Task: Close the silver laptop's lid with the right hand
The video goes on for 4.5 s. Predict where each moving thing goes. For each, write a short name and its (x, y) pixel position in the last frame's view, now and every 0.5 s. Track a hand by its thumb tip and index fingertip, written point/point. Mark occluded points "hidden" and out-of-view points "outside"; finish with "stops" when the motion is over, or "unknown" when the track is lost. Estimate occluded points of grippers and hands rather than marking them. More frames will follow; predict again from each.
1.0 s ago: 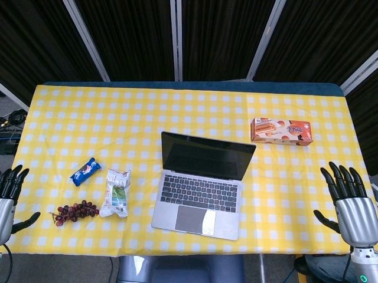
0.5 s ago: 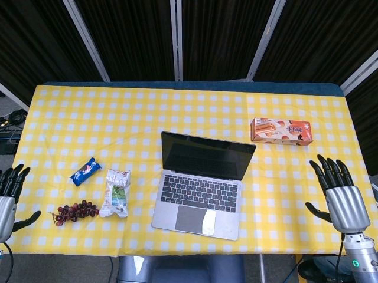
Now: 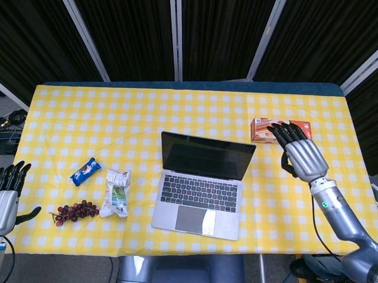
silver laptop: (202, 186) (202, 186) (202, 187) (199, 192) (196, 203) stops
left robot hand: (40, 208)/(30, 165) (41, 206)/(33, 164) (43, 206)/(35, 163) stops
right robot hand: (285, 154)/(268, 127) (248, 148)/(239, 123) (245, 151)/(229, 132) (241, 157)/(222, 150) (238, 177)/(218, 172) (233, 201)/(214, 196) (231, 215)/(214, 212) (235, 217)/(216, 210) (259, 209)/(240, 185) (288, 201)/(276, 163)

